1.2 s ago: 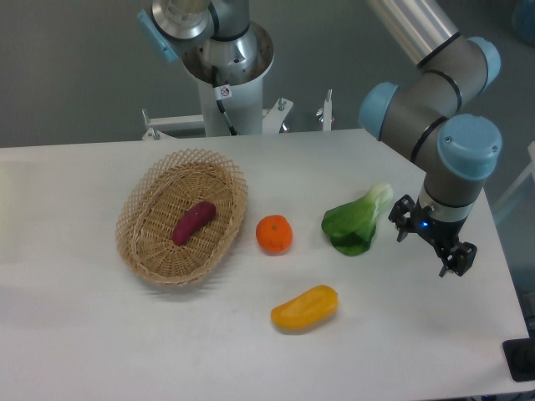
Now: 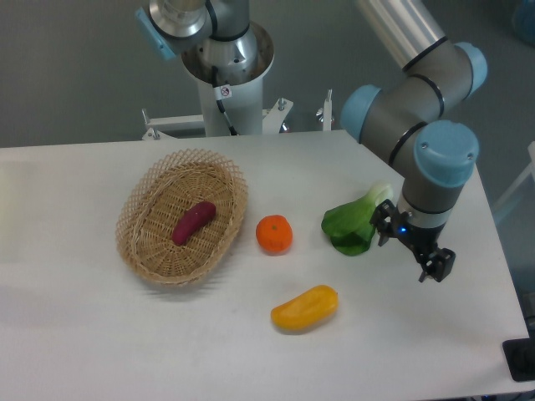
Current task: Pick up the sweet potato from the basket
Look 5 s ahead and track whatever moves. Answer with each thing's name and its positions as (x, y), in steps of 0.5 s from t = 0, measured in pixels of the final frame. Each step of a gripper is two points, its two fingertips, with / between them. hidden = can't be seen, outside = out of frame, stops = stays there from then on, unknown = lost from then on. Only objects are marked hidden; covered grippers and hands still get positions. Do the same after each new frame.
purple sweet potato: (193, 222) (193, 222) (193, 222) (193, 222) (193, 222) (193, 222) (193, 222) (195, 224) (198, 225) (231, 230) (303, 228)
gripper: (422, 277)/(385, 244) (378, 284)/(342, 251) (295, 269)/(260, 238) (228, 248)/(192, 222) (214, 232)/(180, 208) (215, 233)/(180, 212) (208, 235)/(177, 216) (193, 229)/(186, 224) (195, 229)/(189, 225) (231, 232)/(224, 229) (307, 230)/(299, 226)

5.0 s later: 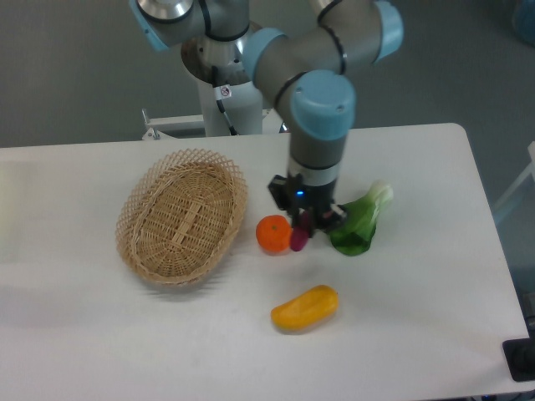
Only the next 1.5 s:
purple sweet potato: (303, 228) (357, 226) (408, 243) (431, 249)
gripper: (307, 230)/(299, 226) (362, 228)/(353, 223) (413, 246)/(405, 241) (437, 253)/(428, 247)

